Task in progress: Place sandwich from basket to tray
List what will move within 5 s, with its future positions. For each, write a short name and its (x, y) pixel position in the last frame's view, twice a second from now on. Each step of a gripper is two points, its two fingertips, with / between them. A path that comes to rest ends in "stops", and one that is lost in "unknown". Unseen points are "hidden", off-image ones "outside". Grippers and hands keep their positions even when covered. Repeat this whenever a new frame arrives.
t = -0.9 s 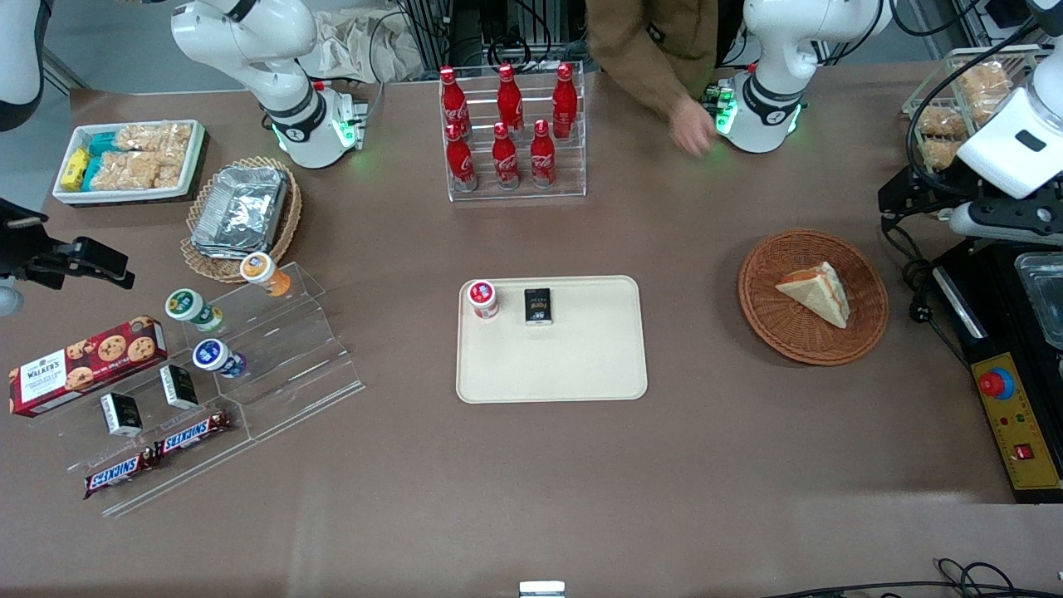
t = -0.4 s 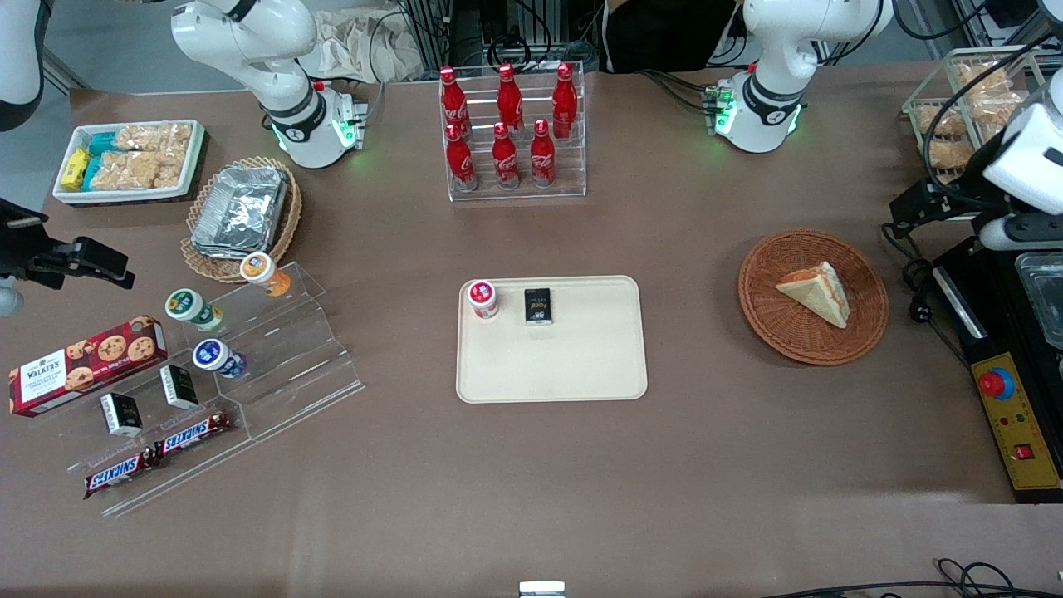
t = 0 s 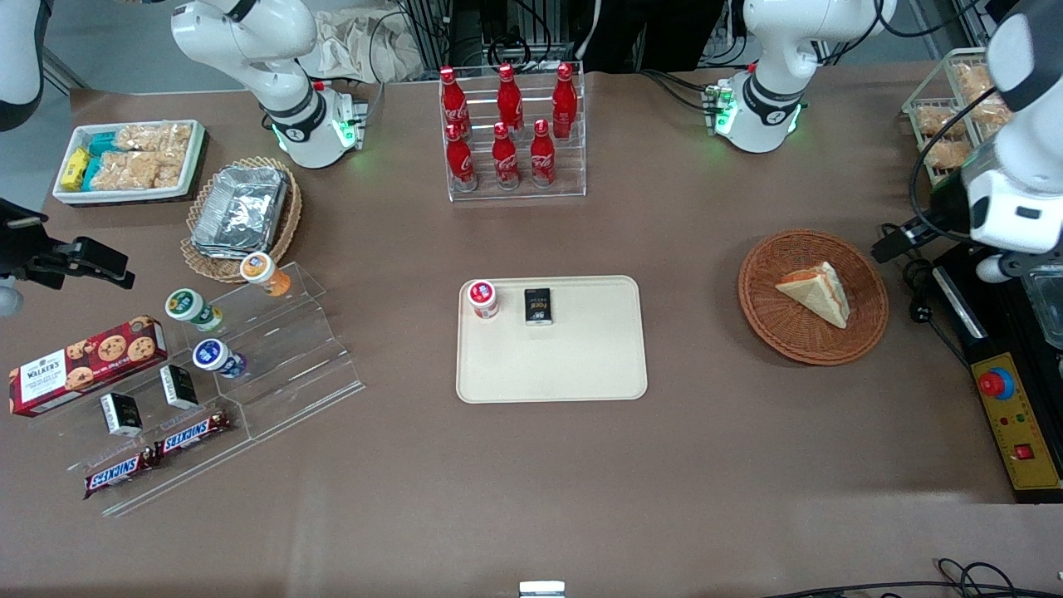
triangular sandwich: (817, 292) (817, 292) (817, 292) (817, 292) (824, 285) (833, 275) (795, 290) (658, 322) (608, 354) (614, 352) (618, 350)
gripper: (879, 258)/(928, 230) (846, 273)/(879, 242) (821, 300)/(843, 267) (809, 310)/(829, 279) (811, 306)/(819, 293) (823, 294)/(824, 293) (777, 283)/(777, 283) (631, 298)/(631, 298) (587, 334)/(587, 334) (591, 336)/(591, 336) (592, 337)/(599, 337)

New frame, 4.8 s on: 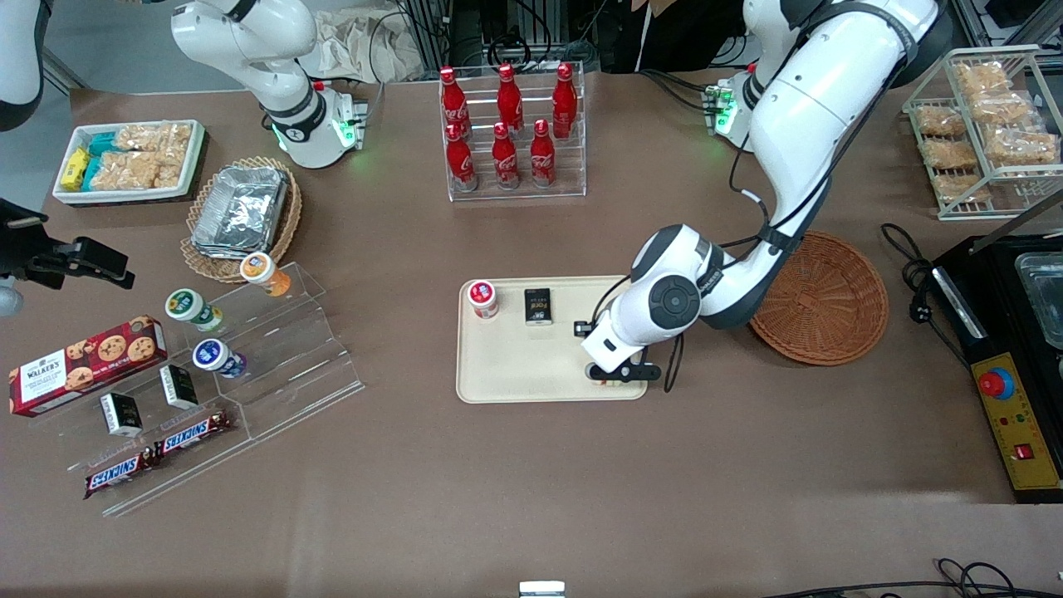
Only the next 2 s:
gripper: (593, 335)/(595, 335) (583, 339)/(608, 339) (583, 339)/(631, 333) (689, 331)/(744, 315) (871, 262)/(943, 251)

